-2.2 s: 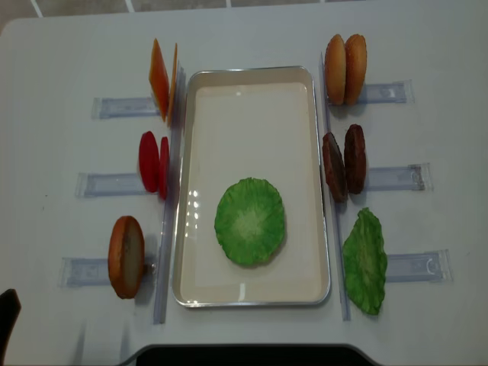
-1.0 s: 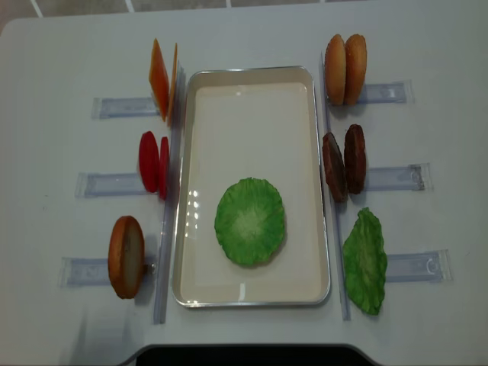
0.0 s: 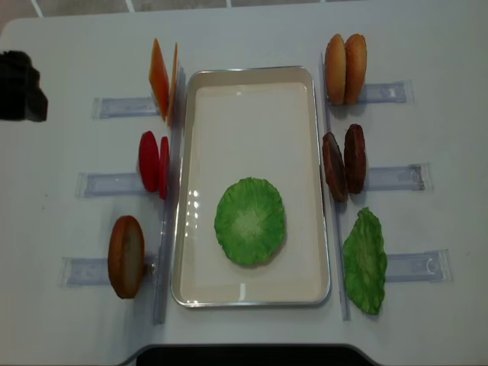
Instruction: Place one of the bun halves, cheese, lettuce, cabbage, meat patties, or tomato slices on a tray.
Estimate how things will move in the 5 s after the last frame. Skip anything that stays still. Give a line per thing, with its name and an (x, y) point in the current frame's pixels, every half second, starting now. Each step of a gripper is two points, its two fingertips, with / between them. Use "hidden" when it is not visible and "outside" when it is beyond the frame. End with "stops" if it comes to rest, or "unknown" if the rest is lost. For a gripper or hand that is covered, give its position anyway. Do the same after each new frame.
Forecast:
red tomato slice: (164, 168) (164, 168) (164, 168) (164, 168) (164, 168) (164, 168) (164, 168) (164, 168) (163, 168) (162, 169) (199, 166)
black robot gripper: (9, 117)/(43, 120) (22, 95)/(67, 99) (51, 101)/(89, 101) (109, 120)/(147, 121) (137, 133)/(173, 136) (143, 143)/(177, 147) (147, 151)/(180, 157) (153, 157)/(178, 162) (160, 163)/(173, 165) (160, 163)/(168, 166) (194, 160)/(201, 162)

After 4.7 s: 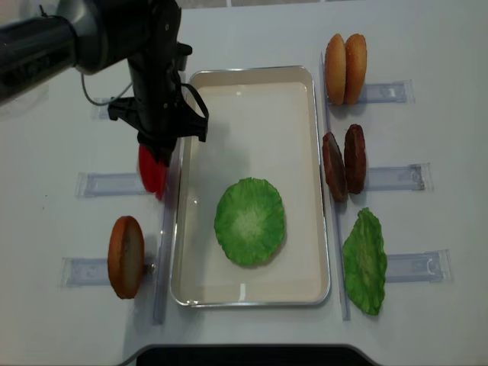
red tomato slice: (162, 169) (220, 164) (263, 175) (272, 202) (267, 212) (264, 215) (258, 218) (258, 213) (259, 212) (259, 215) (255, 219)
black robot gripper: (159, 162)/(167, 166) (214, 159)/(221, 159) (255, 171)/(261, 168) (262, 199)/(269, 196) (258, 210)/(264, 207) (254, 214)/(260, 211) (249, 218)/(255, 215) (248, 212)/(255, 209) (249, 211)/(256, 208) (250, 214)/(257, 211) (239, 210)/(250, 207)

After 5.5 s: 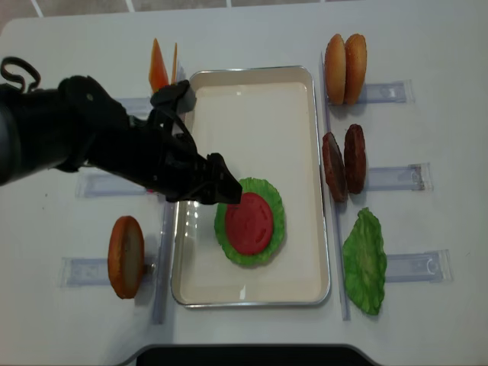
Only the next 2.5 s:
black robot gripper: (223, 201)/(240, 200) (142, 177)/(162, 178) (60, 174)/(94, 177) (3, 206)/(53, 209) (10, 278)/(39, 268) (9, 298)/(32, 284)

